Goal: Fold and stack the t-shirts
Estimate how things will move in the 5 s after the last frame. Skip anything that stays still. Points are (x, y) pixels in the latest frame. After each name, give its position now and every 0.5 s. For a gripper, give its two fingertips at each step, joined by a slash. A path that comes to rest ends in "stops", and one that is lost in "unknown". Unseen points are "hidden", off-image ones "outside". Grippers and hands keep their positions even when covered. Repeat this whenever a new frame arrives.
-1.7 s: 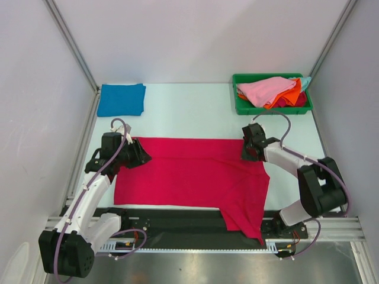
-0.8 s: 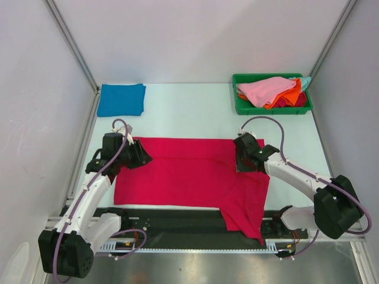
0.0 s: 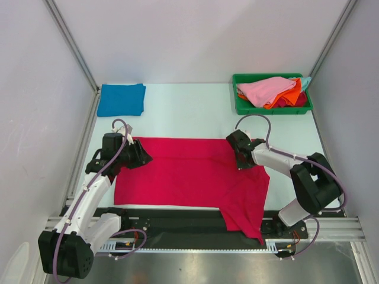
robot's left gripper: (145, 160)/(151, 158) (145, 161)/(152, 159) (146, 162)/(152, 160) (147, 162)/(153, 160) (147, 162)/(153, 160) (147, 162)/(154, 160) (147, 162)/(154, 160) (146, 161)/(153, 159) (146, 160)/(153, 158) (162, 159)/(168, 156) (147, 151)/(152, 147)
robot's right gripper: (245, 167)/(246, 167) (245, 150)/(245, 150) (237, 138)/(246, 138) (234, 161)/(237, 162) (230, 160)/(234, 161) (231, 159)/(232, 159) (230, 163)/(230, 163) (229, 177)/(229, 177) (221, 172)/(230, 178) (257, 143)/(268, 152) (257, 139)/(266, 144)

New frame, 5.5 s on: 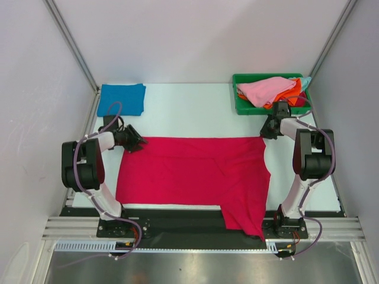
robot's left gripper: (142, 147)/(147, 143) (140, 140)/(146, 135) (201, 167)/(207, 166) (222, 173)/(226, 171) (224, 173)/(228, 170) (227, 173)/(230, 170) (225, 171)/(225, 171) (225, 160)/(225, 160) (222, 158)/(222, 158) stops
robot's right gripper: (262, 136)/(263, 136) (266, 132)/(278, 138) (262, 145)/(273, 151) (256, 148)/(267, 154) (256, 149)/(267, 154) (256, 149)/(267, 155) (256, 152)/(265, 157) (254, 159)/(263, 163) (252, 150)/(260, 154) (250, 147)/(258, 150) (254, 152)/(254, 153)

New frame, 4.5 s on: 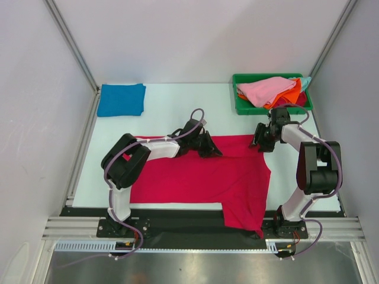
robot's left gripper: (222, 155)/(222, 155) (222, 155)/(222, 155) (220, 161)/(220, 161) (223, 171)/(223, 171) (222, 174)/(222, 174) (219, 177)/(223, 175) (189, 151)/(195, 148) (161, 147)/(168, 144) (133, 148)/(140, 141) (121, 141)/(129, 132) (121, 140)/(129, 134)
robot's right gripper: (250, 147)/(258, 150) (254, 152)/(254, 153) (256, 158)/(256, 158) (257, 167)/(258, 167) (258, 170)/(260, 171) (258, 174)/(262, 176) (257, 169)/(264, 173) (261, 141)/(273, 148) (259, 136)/(268, 140) (261, 138)/(261, 138) (263, 137)/(263, 137)

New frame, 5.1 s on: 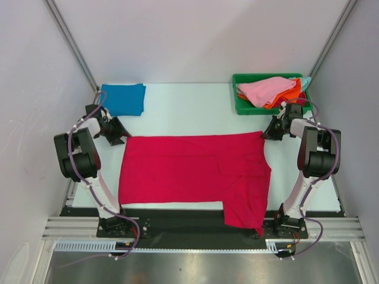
red t-shirt: (201, 173) (201, 171) (197, 163) stops
robot's left gripper: (124, 142)/(131, 136) (130, 137)/(130, 137) (125, 129)/(125, 129) (116, 131)/(124, 126) (199, 157)/(205, 156) (214, 156)/(218, 155) (213, 159)/(218, 158) (216, 159)/(219, 157) (217, 159)/(217, 159) (214, 160)/(214, 160) (213, 160)/(213, 160)
robot's right gripper: (263, 137)/(263, 137) (262, 135)/(262, 135) (257, 127)/(257, 128) (265, 130)/(273, 134) (251, 156)/(260, 161) (252, 158)/(256, 161) (253, 160)/(258, 162) (254, 161)/(258, 164) (255, 162)/(255, 162) (255, 164)/(255, 164) (254, 168)/(254, 168)

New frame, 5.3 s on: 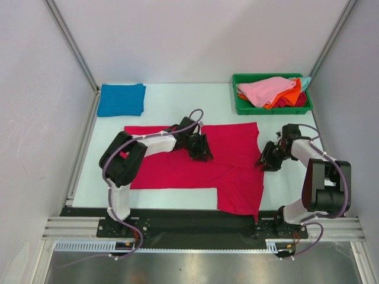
robot's left gripper: (207, 160)/(213, 158) (160, 141)/(166, 137) (141, 146)/(146, 141) (140, 150)/(146, 145) (130, 166)/(135, 160) (125, 190)/(128, 184) (122, 194)/(125, 186) (121, 190)/(122, 187) (119, 181)/(119, 181) (121, 179)/(121, 179) (122, 178)/(122, 178)
robot's right gripper: (255, 165)/(261, 169) (257, 130)/(265, 134) (257, 128)/(261, 130) (259, 128)/(259, 128) (265, 127)/(275, 131) (259, 136)/(278, 144) (234, 156)/(252, 161) (232, 163)/(250, 168) (249, 191)/(257, 194) (262, 194)/(270, 201) (264, 193)/(267, 197)

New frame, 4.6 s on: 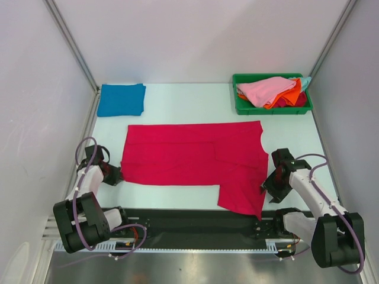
red t-shirt: (201, 160) (201, 160) (201, 160) (201, 160) (201, 160) (199, 155) (197, 148) (197, 146) (196, 145) stops
robot's left gripper: (122, 179)/(122, 179) (122, 179)/(122, 179) (122, 181)/(122, 181) (120, 187)/(120, 187) (119, 190)/(119, 190) (117, 179)/(117, 179) (120, 161)/(120, 161) (121, 152)/(121, 152) (122, 147)/(122, 147) (123, 146)/(123, 146) (113, 144)/(120, 139)
robot's right gripper: (263, 194)/(270, 201) (264, 194)/(267, 196) (266, 194)/(266, 194) (269, 186)/(269, 186) (271, 185)/(271, 185) (268, 160)/(268, 160) (269, 145)/(269, 145) (265, 137)/(265, 137) (262, 132)/(262, 132) (263, 129)/(263, 129) (264, 124)/(267, 125)

